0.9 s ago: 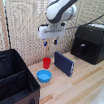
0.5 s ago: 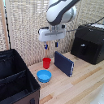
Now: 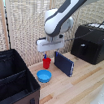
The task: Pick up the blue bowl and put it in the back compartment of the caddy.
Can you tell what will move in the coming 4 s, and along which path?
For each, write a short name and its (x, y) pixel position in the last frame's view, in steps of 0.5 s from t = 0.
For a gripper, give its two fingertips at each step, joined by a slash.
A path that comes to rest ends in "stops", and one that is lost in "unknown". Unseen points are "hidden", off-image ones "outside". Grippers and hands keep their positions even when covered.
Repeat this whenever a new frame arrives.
blue bowl: (44, 76) (44, 76) (44, 76) (43, 76) (43, 74) (42, 64) (39, 50) (29, 43) (17, 45)
gripper: (56, 55)/(47, 57) (54, 64)/(45, 66) (55, 73)/(46, 75) (53, 77)/(47, 78) (50, 75)/(50, 75) (50, 62)/(50, 62) (48, 49)/(47, 49) (38, 39)/(37, 39) (26, 42)/(26, 42)

